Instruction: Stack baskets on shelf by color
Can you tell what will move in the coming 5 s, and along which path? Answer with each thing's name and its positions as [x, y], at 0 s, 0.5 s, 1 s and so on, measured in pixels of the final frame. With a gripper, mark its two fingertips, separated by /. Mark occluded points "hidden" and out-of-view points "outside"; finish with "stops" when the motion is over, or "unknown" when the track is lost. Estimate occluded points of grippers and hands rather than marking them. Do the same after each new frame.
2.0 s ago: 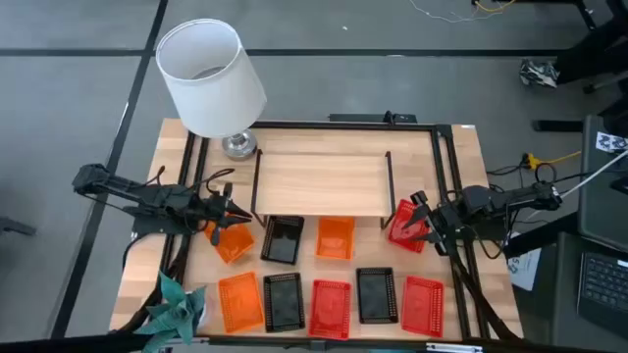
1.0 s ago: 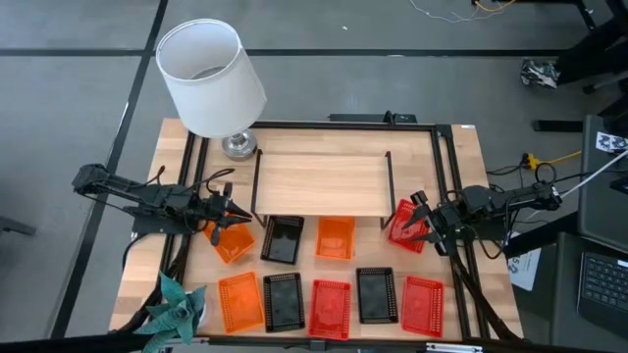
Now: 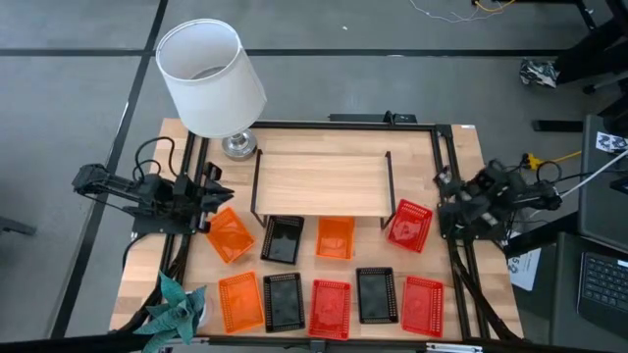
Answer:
red plastic basket: [410, 226] [410, 226] [410, 226] [410, 226] [410, 226] [410, 226] [410, 225] [413, 228] [425, 229] [412, 217] [391, 200]
robot's right gripper: [462, 201]/[450, 191] [423, 213]/[420, 203] [438, 253]/[441, 244] [428, 256]/[433, 246] [412, 252]/[416, 241] [405, 251]/[409, 241] [404, 249]/[409, 239] [407, 252]/[408, 251] [429, 258]/[429, 258] [382, 233]/[382, 233] [373, 211]/[373, 211]

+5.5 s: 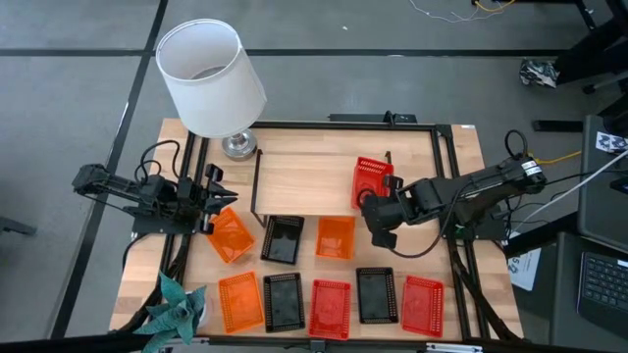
robot's right gripper: [374, 213]/[374, 213] [371, 213]/[372, 208] [365, 213]/[367, 207] [362, 212]/[364, 206] [399, 255]/[400, 248] [404, 325]/[405, 319] [426, 309]/[429, 304] [430, 302]/[432, 297] outside outside [417, 343]/[420, 337]

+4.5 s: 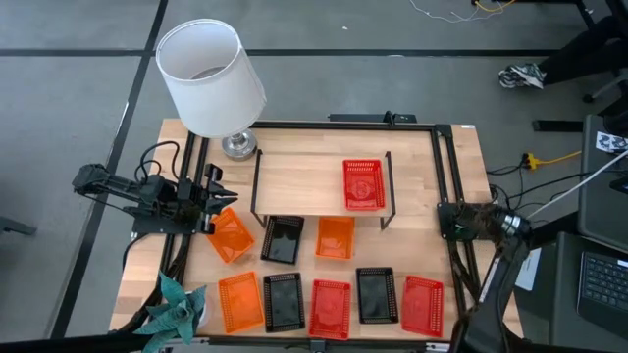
red plastic basket: [422, 306] [422, 306] [422, 305] [422, 303] [427, 301] [443, 282] [413, 249] [404, 207] [396, 146] [368, 159] [370, 171]
robot's right gripper: outside [417, 343]/[420, 337] [424, 338]/[426, 332] [424, 332]/[425, 326] [427, 328]/[428, 327] [444, 307]/[444, 307] [409, 276]/[409, 276] [399, 237]/[399, 237] [379, 175]/[379, 175] [368, 192]/[368, 192] [373, 205]/[373, 205]

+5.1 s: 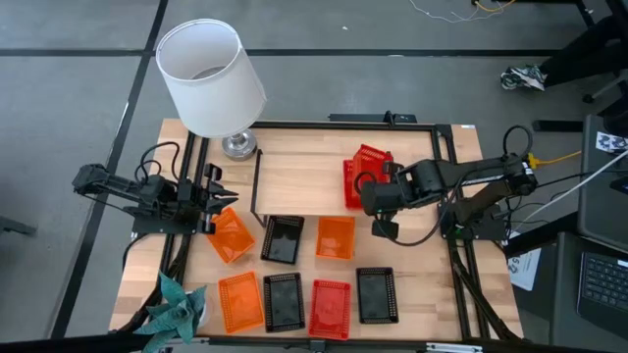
robot's left gripper: [237, 194]/[237, 197] [237, 194]/[237, 197] [237, 194]/[237, 197] [237, 194]/[237, 197] [237, 194]/[236, 196] [236, 194]/[236, 197] [248, 197]/[248, 199] [256, 215]/[256, 218] [236, 240]/[237, 242] [249, 247]/[250, 248] [266, 251]/[265, 254]
robot's right gripper: [375, 204]/[375, 204] [375, 205]/[376, 203] [375, 206]/[376, 200] [380, 244]/[381, 238] [387, 275]/[388, 268] [392, 269]/[394, 262] [421, 258]/[426, 254] [440, 260]/[445, 257] [433, 255]/[438, 251] [428, 250]/[432, 247] [427, 250]/[431, 247]

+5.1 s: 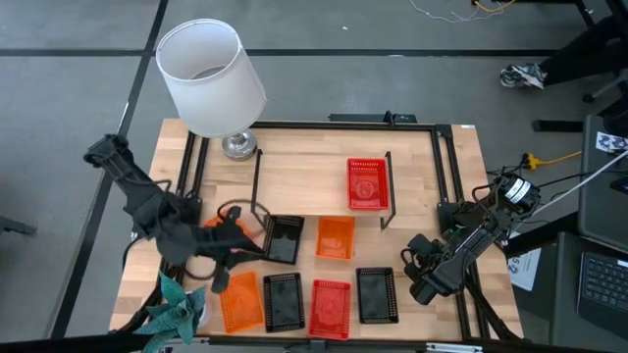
orange plastic basket: [229, 234] [229, 234] [229, 234] [229, 234] [228, 232] [225, 228] [229, 235] [229, 235] [232, 234] [235, 233] [235, 250]
robot's left gripper: [265, 254]/[265, 258] [257, 265]/[258, 269] [246, 266]/[249, 276] [244, 248]/[248, 257] [238, 254]/[242, 262] [235, 250]/[239, 258] [245, 256]/[249, 264] [245, 251]/[250, 259] [245, 254]/[249, 260] [244, 259]/[244, 259] [240, 284]/[240, 284]

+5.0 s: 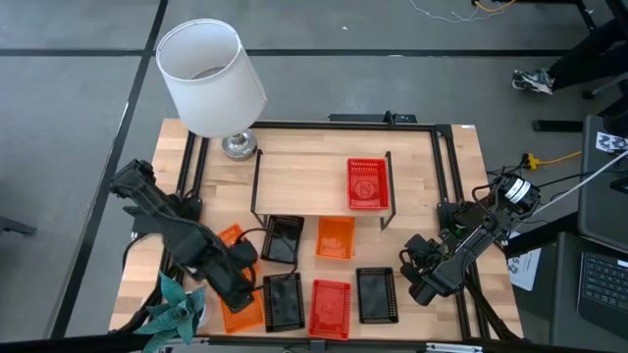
orange plastic basket: [235, 250] [291, 214] [286, 196] [282, 183] stops
robot's left gripper: [240, 284]/[240, 284] [288, 246]/[288, 246] [285, 208]/[285, 208] [279, 209]/[279, 209] [279, 206]/[279, 213] [278, 208]/[279, 216] [267, 308]/[267, 317] [259, 333]/[261, 341] [254, 327]/[256, 334] stops

